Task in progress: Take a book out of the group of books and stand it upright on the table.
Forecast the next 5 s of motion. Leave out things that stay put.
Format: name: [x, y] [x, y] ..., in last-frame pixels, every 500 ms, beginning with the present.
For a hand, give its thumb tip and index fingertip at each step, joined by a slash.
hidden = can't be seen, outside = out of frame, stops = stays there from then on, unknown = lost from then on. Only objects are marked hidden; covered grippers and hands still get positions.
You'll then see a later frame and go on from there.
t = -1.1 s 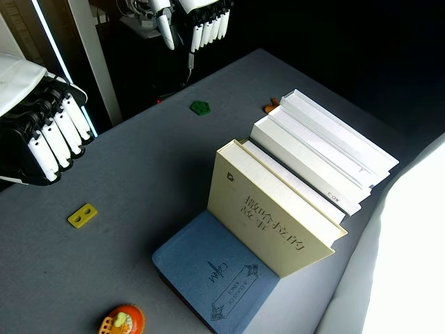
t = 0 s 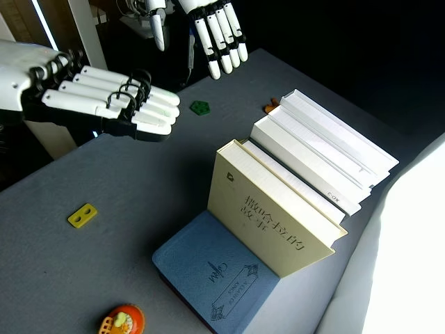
black hardcover book: [271, 206] [271, 206] [271, 206] [271, 206] [271, 206] [271, 206] [271, 206] [271, 205] [268, 200] [253, 184] [232, 166]
left white robot hand: [115, 104]/[178, 100] [125, 96]/[193, 101] [136, 87]/[208, 102] [165, 110]/[213, 130] [198, 97]/[253, 107] [214, 103]/[267, 128] [224, 109]/[274, 142] [221, 115]/[267, 147] [212, 113]/[257, 135] [195, 102]/[235, 109] [175, 106]/[206, 110]

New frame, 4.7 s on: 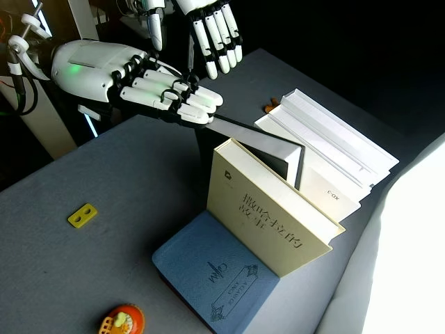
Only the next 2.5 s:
black hardcover book: [245, 175] [224, 160] [226, 172] [229, 183] [225, 186] [225, 186]
left white robot hand: [186, 97]/[222, 101] [167, 111]/[195, 115] [163, 126]/[190, 136] [159, 141]/[186, 157] [131, 132]/[158, 157] [104, 129]/[119, 159]
right white robot hand: [159, 49]/[213, 78] [158, 49]/[214, 78] [157, 49]/[214, 78] [156, 49]/[213, 79] [154, 49]/[211, 79] [162, 50]/[195, 71]

